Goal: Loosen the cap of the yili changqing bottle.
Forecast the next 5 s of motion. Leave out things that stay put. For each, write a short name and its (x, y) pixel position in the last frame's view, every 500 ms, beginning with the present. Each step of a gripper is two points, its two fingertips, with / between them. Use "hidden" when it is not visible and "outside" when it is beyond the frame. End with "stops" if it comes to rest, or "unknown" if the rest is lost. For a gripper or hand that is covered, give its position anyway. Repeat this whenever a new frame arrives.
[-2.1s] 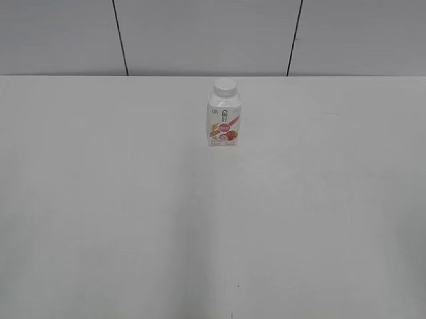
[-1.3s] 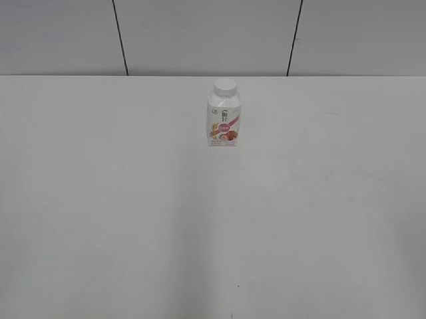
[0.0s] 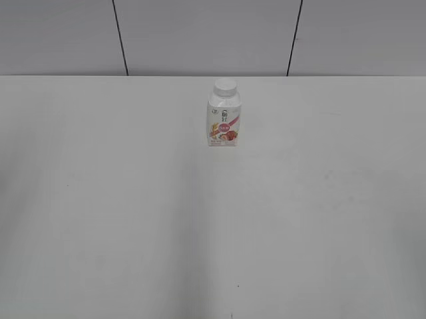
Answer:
robot's left gripper: outside outside outside (23, 33)/(39, 36) (72, 59)/(85, 62) (105, 86)/(114, 91) (104, 85)/(113, 91) (134, 97)/(148, 113) (185, 109)/(192, 128) (209, 113)/(214, 131) (213, 112)/(217, 129)

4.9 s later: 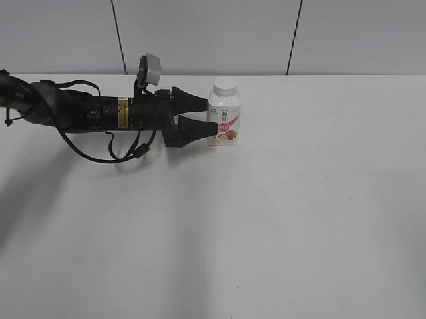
white yogurt bottle with cap: (224, 114) (224, 114) (224, 114) (224, 114) (224, 114) (225, 114) (226, 115) (228, 118) (229, 121) (230, 122) (236, 125)
robot's left gripper: (213, 112)/(217, 129) (213, 111)/(217, 128) (213, 109)/(218, 124) (213, 108)/(218, 120) (213, 111)/(218, 122) (221, 102)/(227, 113) (221, 104)/(226, 115) (220, 113)/(225, 123) (219, 117)/(223, 129) (219, 119)/(224, 130) (233, 126)/(241, 137)

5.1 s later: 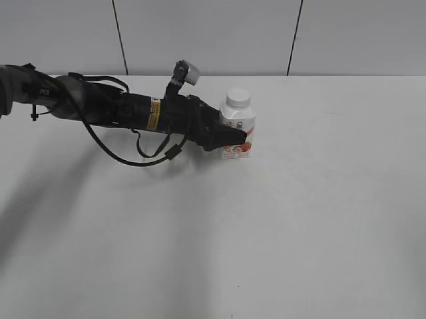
white yogurt bottle with cap: (237, 125) (240, 124) (243, 133) (239, 140) (233, 139) (229, 142) stops
robot's left gripper: (235, 127)/(244, 138) (240, 128)/(248, 137) (245, 138)/(250, 147) (241, 143)/(245, 155) (234, 137)/(241, 152) (229, 141)/(238, 155) (229, 144)/(238, 159) stops

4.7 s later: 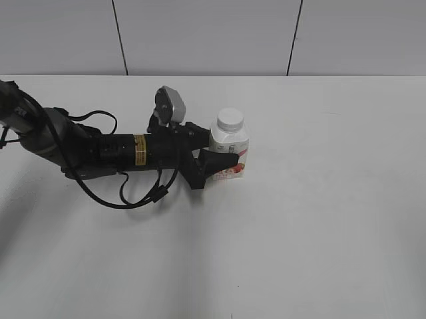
white yogurt bottle with cap: (229, 145) (229, 145) (230, 148) (232, 150) (232, 150) (232, 150) (232, 150) (232, 151) (232, 151) stops
robot's left gripper: (230, 145)/(238, 160) (230, 146)/(238, 161) (231, 149)/(239, 165) (233, 152)/(239, 168) (233, 153)/(239, 169) (233, 153)/(239, 169) (233, 154)/(239, 170) (233, 154)/(239, 170) (233, 154)/(239, 170) (233, 155)/(239, 171) (234, 157)/(239, 174)
robot's right gripper: outside outside outside (307, 86)/(332, 88) (250, 99)/(276, 99) (225, 110)/(251, 113) (218, 119)/(246, 122) (219, 127)/(247, 129) (221, 128)/(245, 130) (225, 135)/(242, 125) (234, 143)/(240, 126)

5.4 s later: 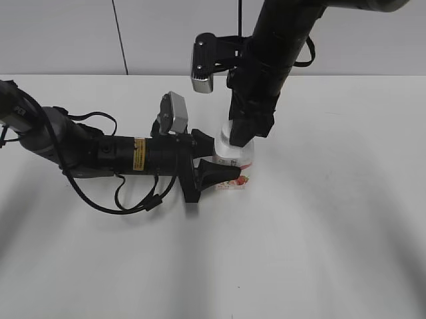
robot's right gripper: (238, 144)/(235, 125) (237, 143)/(233, 124) (237, 145)/(232, 125) (232, 151)/(228, 123) (230, 130)/(238, 104) (226, 120)/(259, 114) (221, 113)/(258, 115) (213, 128)/(249, 131) (212, 128)/(248, 131) (216, 128)/(251, 130) (217, 137)/(251, 138)

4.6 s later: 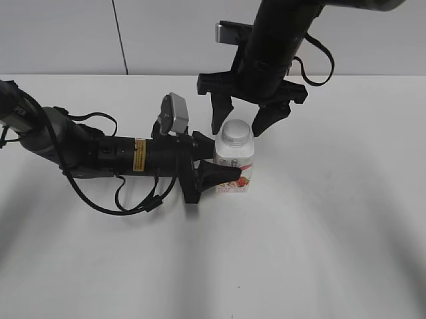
robot's right gripper: (216, 130)/(251, 132) (219, 137)/(249, 138) (224, 137)/(248, 135) (229, 142)/(243, 129) (232, 142)/(237, 125) (238, 143)/(233, 124) (238, 143)/(233, 124) (238, 144)/(233, 124) (235, 147)/(230, 122) (233, 135)/(231, 109) (229, 120)/(249, 103)

